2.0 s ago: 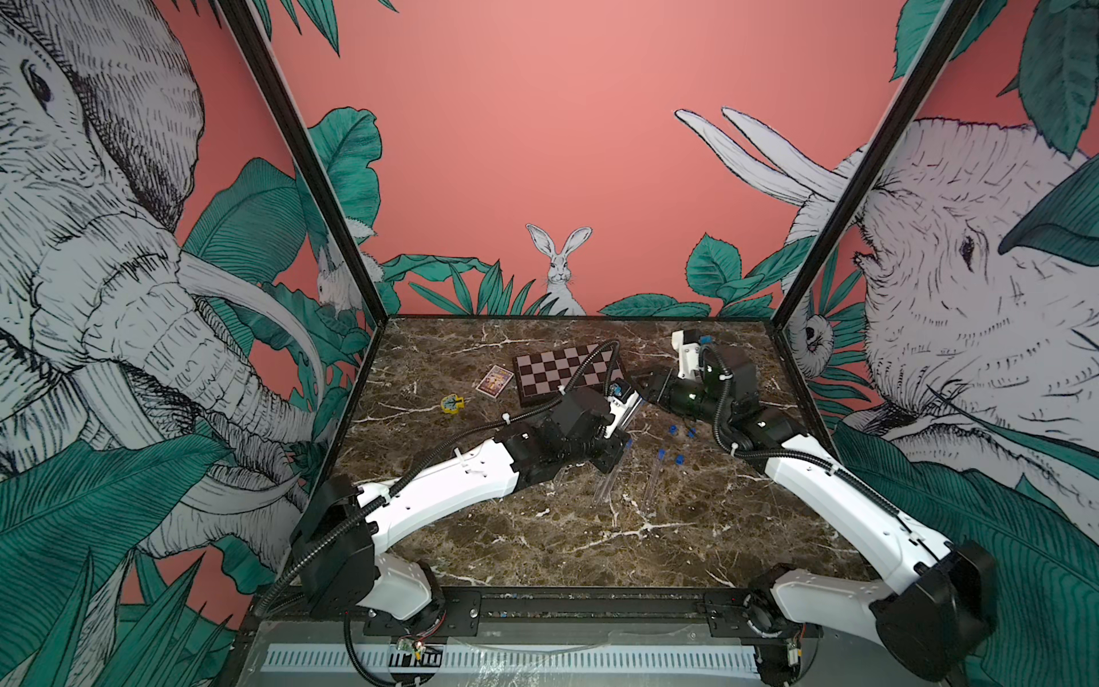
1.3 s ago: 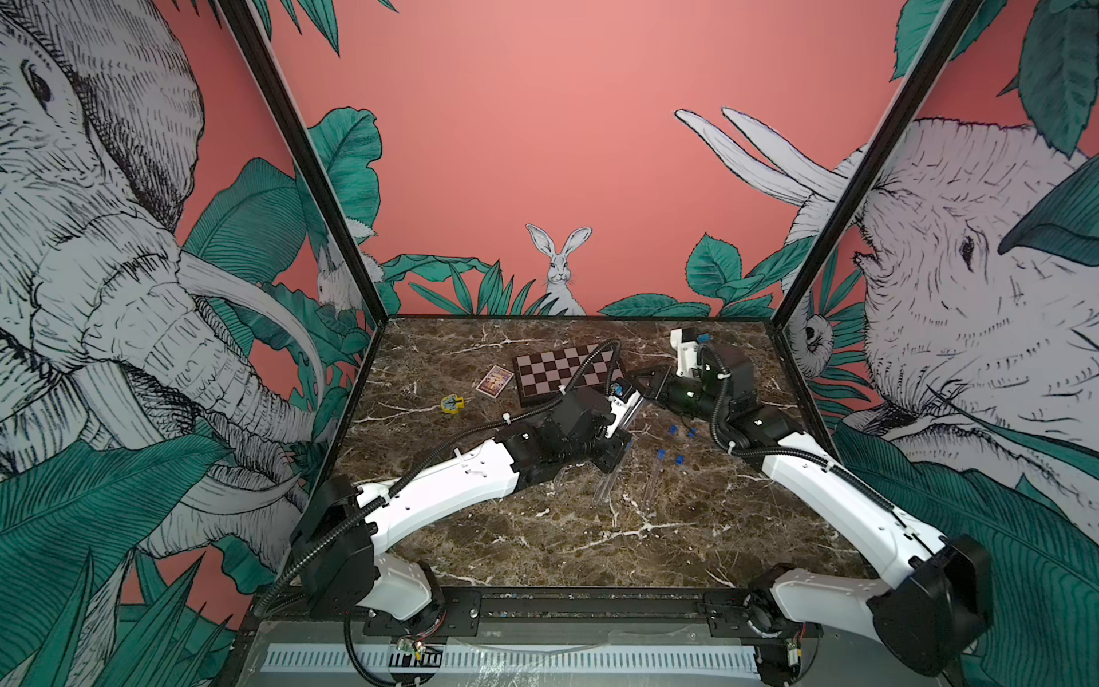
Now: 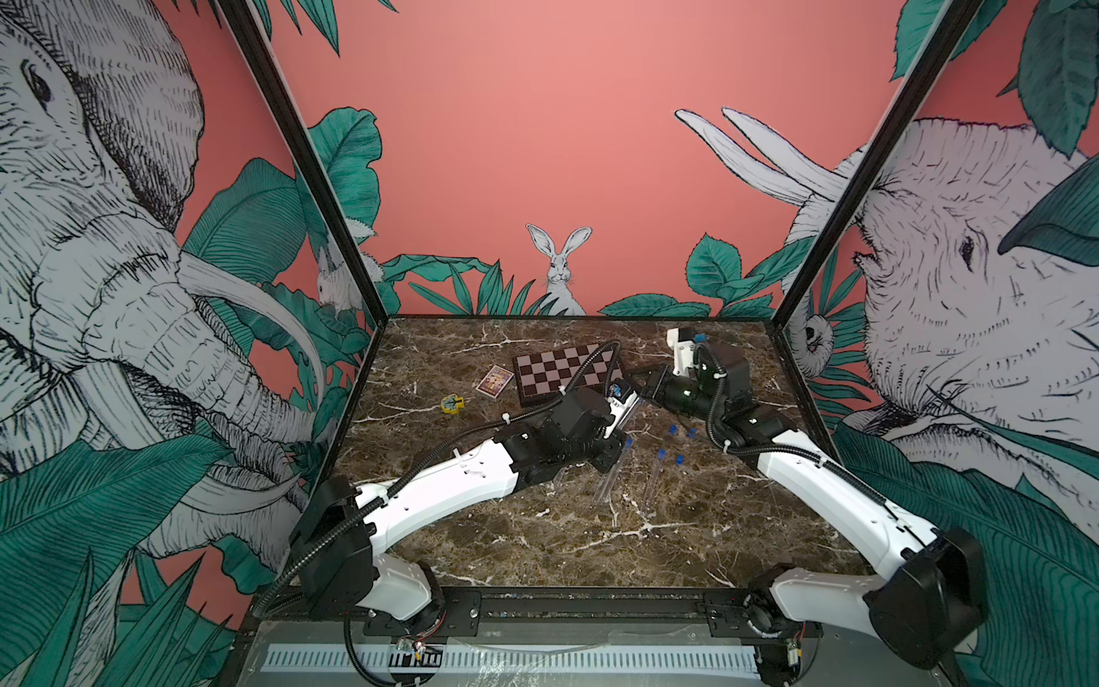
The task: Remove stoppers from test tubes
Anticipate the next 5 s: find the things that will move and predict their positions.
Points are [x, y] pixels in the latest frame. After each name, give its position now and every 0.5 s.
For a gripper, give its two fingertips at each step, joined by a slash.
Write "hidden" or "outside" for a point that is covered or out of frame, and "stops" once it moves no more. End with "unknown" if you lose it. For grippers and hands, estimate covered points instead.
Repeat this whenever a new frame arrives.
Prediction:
clear test tube: [623, 423] [622, 423] [622, 423] [622, 423] [625, 423] [629, 424] [624, 426] [616, 425] [602, 425] [588, 444] [577, 467]
blue stopper: [644, 397] [644, 397] [642, 397] [642, 397] [647, 398] [653, 398] [659, 392] [667, 388] [673, 405] [667, 435] [651, 441]
robot's left gripper: [620, 432]/[624, 436] [618, 433]/[622, 437] [620, 430]/[624, 433] [620, 430]/[624, 433] [623, 426]/[627, 429] [628, 428]/[632, 431] [625, 428]/[629, 431] [619, 433]/[622, 436] [596, 426]/[600, 429] [591, 453]/[595, 455] [591, 458]/[595, 459]
robot's right gripper: [622, 375]/[624, 377] [623, 373]/[625, 374] [619, 376]/[622, 378] [619, 375]/[622, 378] [626, 374]/[628, 377] [633, 373]/[636, 375] [639, 370]/[641, 372] [645, 364]/[647, 366] [668, 393]/[672, 394] [665, 413]/[669, 414] [646, 415]/[650, 416]

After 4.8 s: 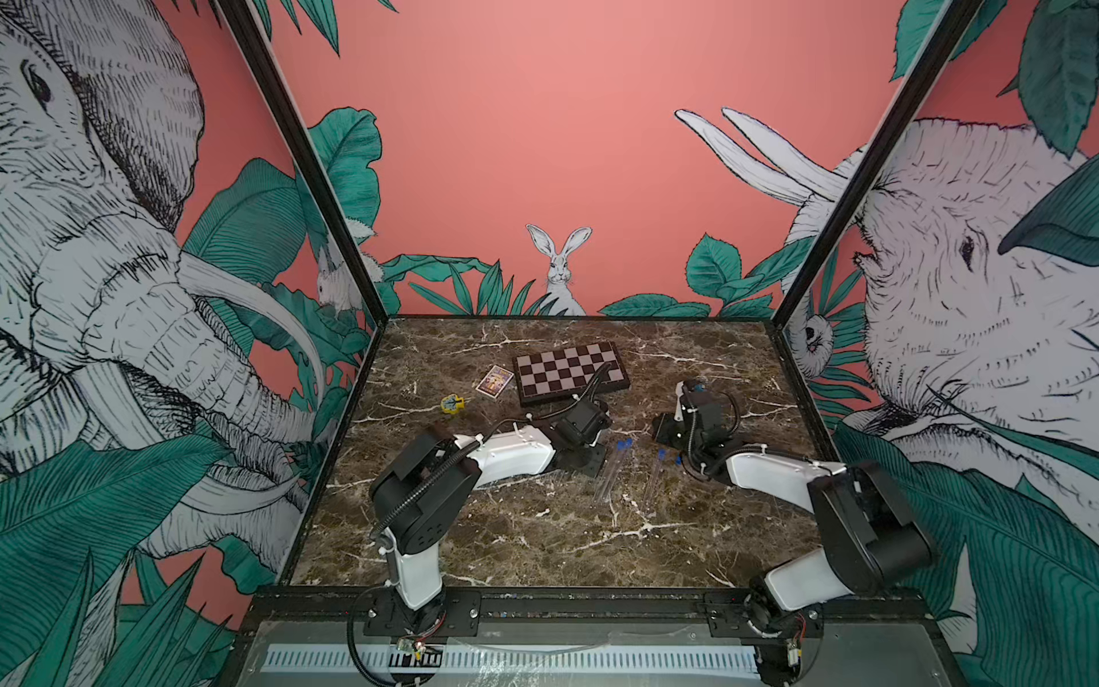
robot's right gripper: [654, 420]/[658, 422] [643, 420]/[646, 420] [642, 421]/[647, 422] [638, 418]/[649, 420] [656, 374]/[670, 376] [682, 375]/[698, 377] [682, 373]/[697, 374] [689, 379]/[704, 380] stops

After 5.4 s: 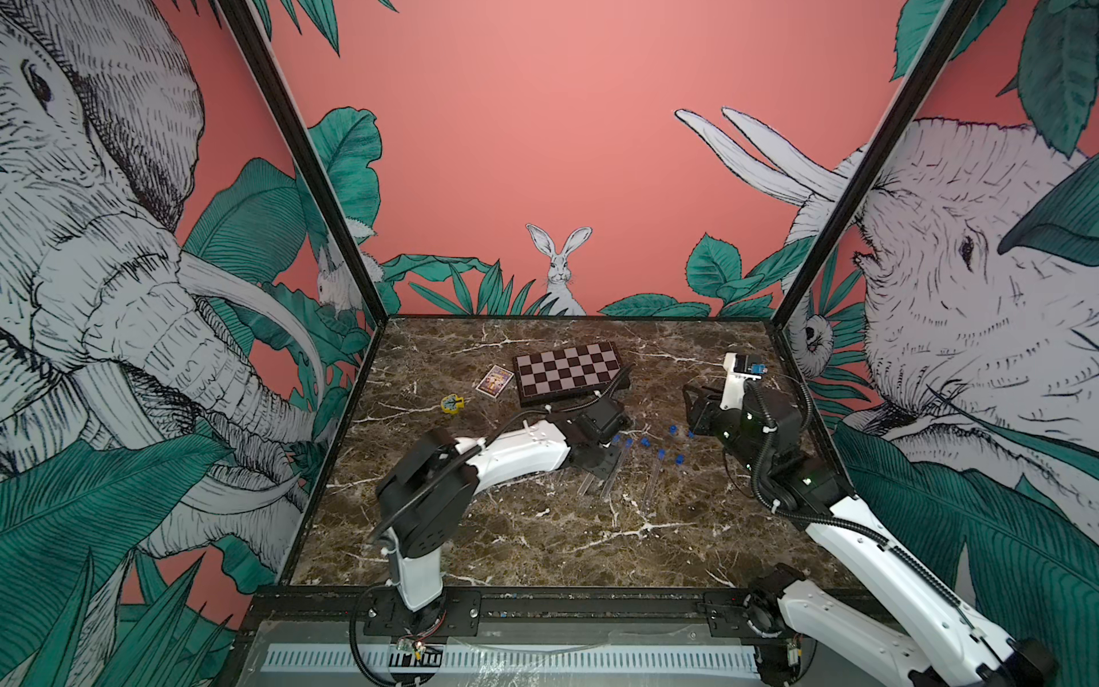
clear test tube: [599, 469] [610, 435] [610, 431] [612, 430] [613, 429] [625, 419] [630, 421] stops
blue stopper: [616, 440] [629, 402] [630, 398] [634, 398] [637, 398] [651, 390] [653, 392] stops
robot's left gripper: [601, 458]/[604, 460] [612, 427]/[617, 429] [616, 423]/[620, 426] [619, 423]/[623, 425] [618, 419]/[626, 425] [624, 413]/[638, 424] [637, 423]/[641, 426] [637, 427]/[641, 430] [642, 431]/[645, 435] stops
robot's right gripper: [684, 387]/[699, 389] [652, 395]/[669, 397] [630, 396]/[645, 398] [620, 395]/[628, 397] [621, 393]/[624, 393] [635, 383]/[638, 384] [636, 385]/[639, 386] [646, 380]/[659, 385] [641, 377]/[652, 383] stops

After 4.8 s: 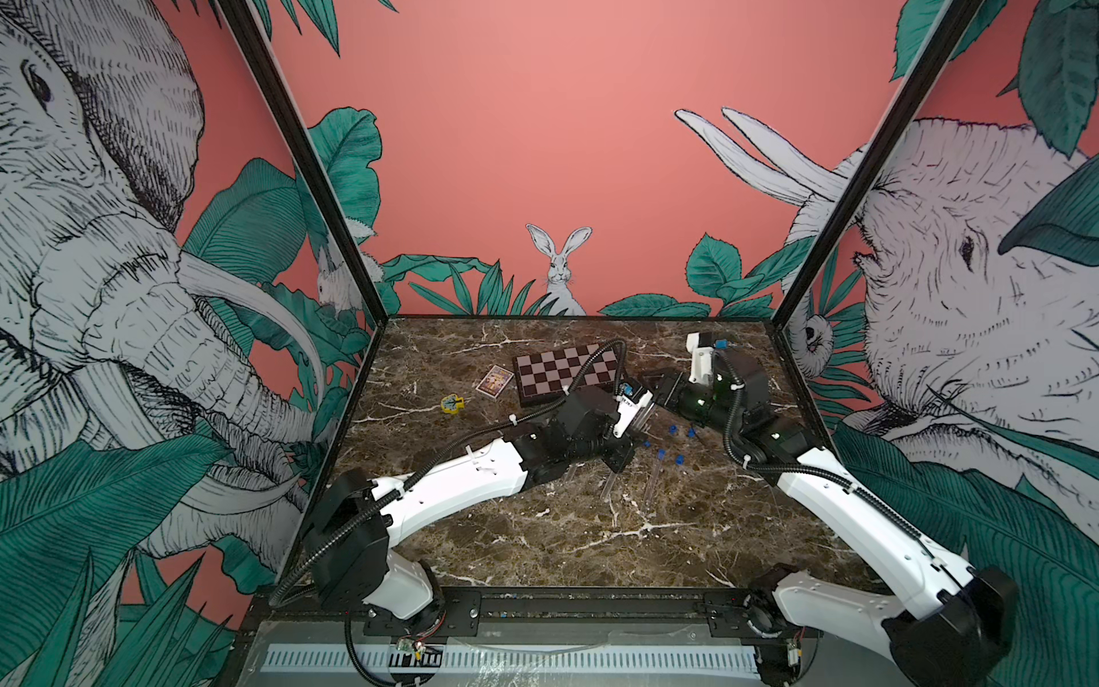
clear test tube: [635, 428] [635, 428] [635, 428] [634, 431] [630, 438] [612, 439] [601, 447] [597, 462] [595, 469] stops
blue stopper: [658, 398] [658, 398] [658, 398] [659, 398] [663, 392] [678, 409] [685, 428] stops
robot's left gripper: [642, 434]/[645, 438] [643, 435]/[646, 439] [643, 435]/[646, 438] [641, 433]/[645, 437] [630, 444]/[634, 448] [616, 442]/[620, 445] [598, 450]/[601, 452] [593, 452]/[597, 454] [593, 449]/[600, 453] [591, 448]/[601, 453] [594, 434]/[607, 443]
robot's right gripper: [639, 375]/[647, 380] [638, 375]/[644, 379] [639, 376]/[642, 378] [641, 375]/[644, 377] [651, 368]/[653, 371] [679, 380]/[682, 381] [683, 419]/[687, 420] stops

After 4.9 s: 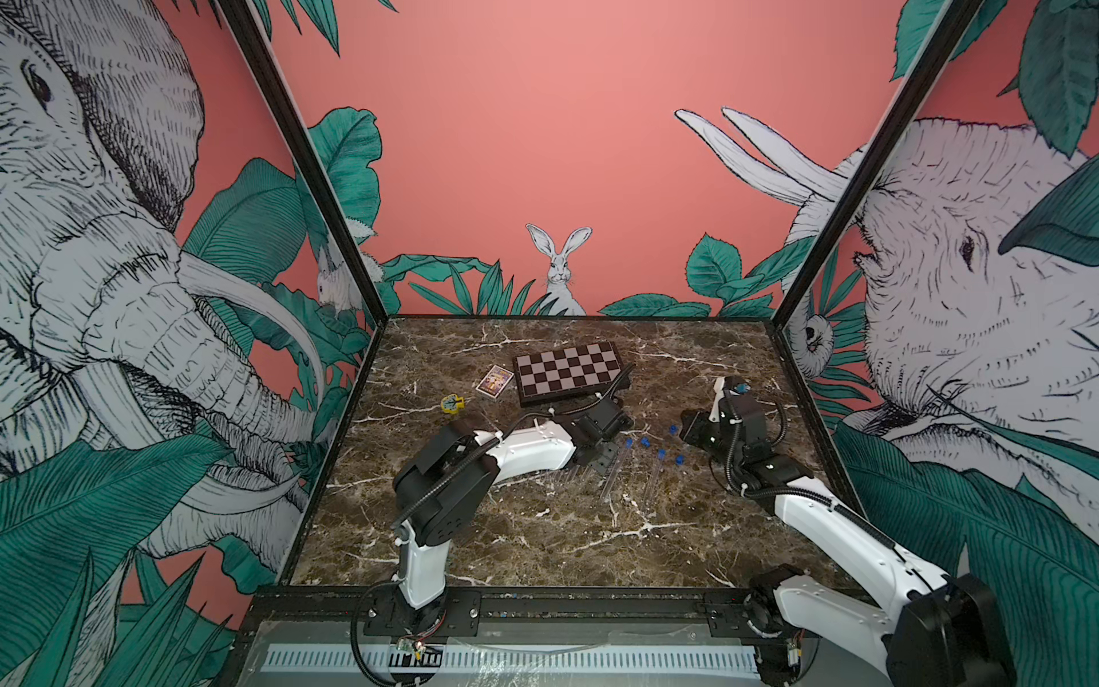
blue stopper: [683, 435] [671, 427] [656, 424] [654, 423] [654, 423] hidden hidden hidden hidden hidden [654, 423]
robot's left gripper: [591, 444]/[604, 452] [589, 418]/[604, 427] [571, 419]/[587, 428] [567, 423]/[583, 432] [567, 423]/[583, 432] [567, 425]/[583, 434] [611, 437]/[623, 446] [613, 458]/[626, 467] [613, 465]/[622, 471] [615, 467]/[620, 470] [618, 435]/[622, 438]
robot's right gripper: [683, 413]/[687, 415] [673, 412]/[677, 413] [656, 412]/[659, 413] [654, 408]/[659, 410] [653, 407]/[660, 410] [655, 377]/[666, 381] [714, 374]/[729, 379] [725, 402]/[743, 408] [721, 407]/[739, 412] [719, 407]/[736, 413] [694, 412]/[711, 418]

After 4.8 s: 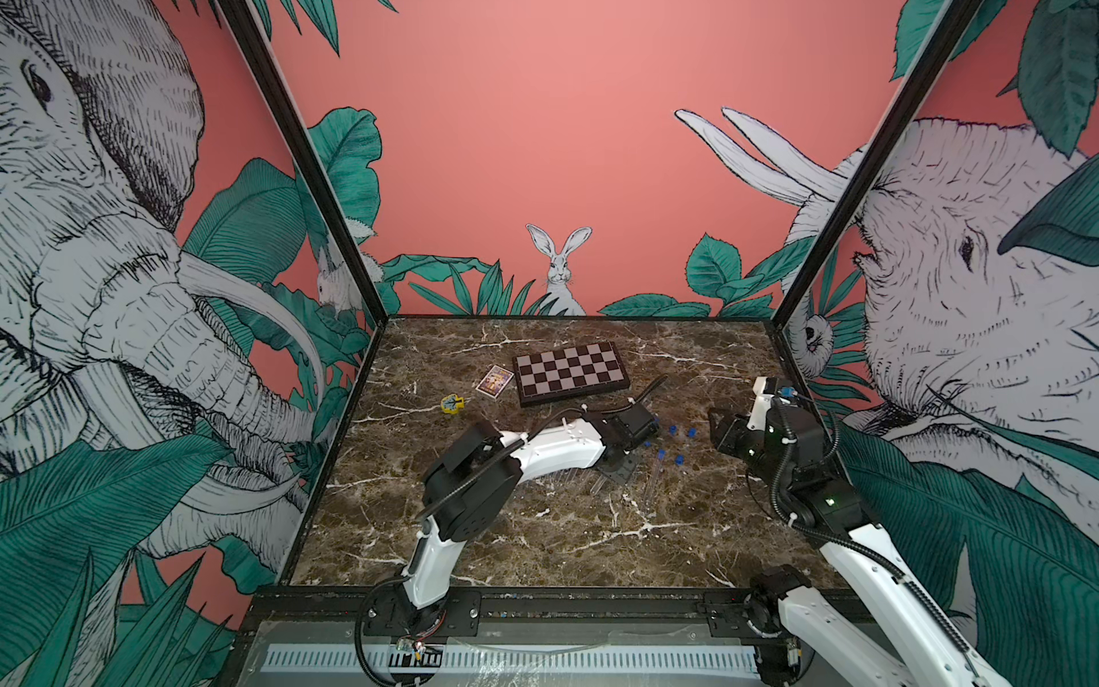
clear test tube: [611, 471] [619, 444] [622, 429] [623, 429] [623, 429] [629, 427] [634, 425] stops
robot's left gripper: [611, 463]/[615, 466] [623, 420]/[627, 423] [624, 424]/[628, 427] [625, 424]/[629, 426] [623, 420]/[632, 426] [627, 418]/[640, 426] [637, 423]/[641, 426] [638, 436]/[642, 440] stops
robot's right gripper: [711, 410]/[727, 416] [662, 410]/[679, 417] [641, 397]/[657, 402] [630, 393]/[637, 396] [629, 390]/[632, 391] [640, 383]/[643, 385] [640, 388]/[647, 392] [651, 367]/[662, 374] [641, 379]/[649, 385] stops

